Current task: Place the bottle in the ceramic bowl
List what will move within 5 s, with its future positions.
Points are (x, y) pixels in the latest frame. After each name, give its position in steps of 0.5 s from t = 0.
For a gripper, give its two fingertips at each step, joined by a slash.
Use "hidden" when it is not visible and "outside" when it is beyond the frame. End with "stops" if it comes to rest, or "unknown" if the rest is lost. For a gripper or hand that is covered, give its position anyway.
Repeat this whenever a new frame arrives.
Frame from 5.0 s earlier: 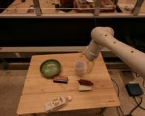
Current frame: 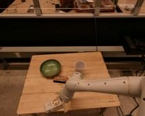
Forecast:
white labeled bottle: (57, 104) (57, 100) (57, 96) (57, 92) (56, 89) (56, 85) (56, 81) (55, 77) (55, 73) (55, 69) (55, 65)
robot's right gripper: (64, 109)/(56, 94) (61, 106)/(55, 94) (57, 105)/(53, 96) (56, 99)/(53, 92) (54, 91)/(53, 88) (55, 81)/(54, 78) (55, 69)/(54, 67) (55, 65)/(54, 62) (61, 63)/(60, 61) (56, 63)/(56, 61) (57, 65)/(57, 62)

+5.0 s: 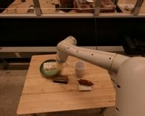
white labeled bottle: (55, 65) (54, 66) (54, 66) (53, 66) (53, 66) (52, 66) (52, 66) (52, 66) (51, 66) stops
robot's right gripper: (57, 65)/(57, 62) (55, 67)/(56, 60) (55, 66)/(55, 63) (55, 67)/(55, 61) (54, 65)/(55, 64) (53, 61)/(53, 61) (52, 65)/(53, 58) (50, 68)/(51, 60) (50, 69)/(50, 61) (52, 69)/(53, 63) (53, 67)/(53, 64)

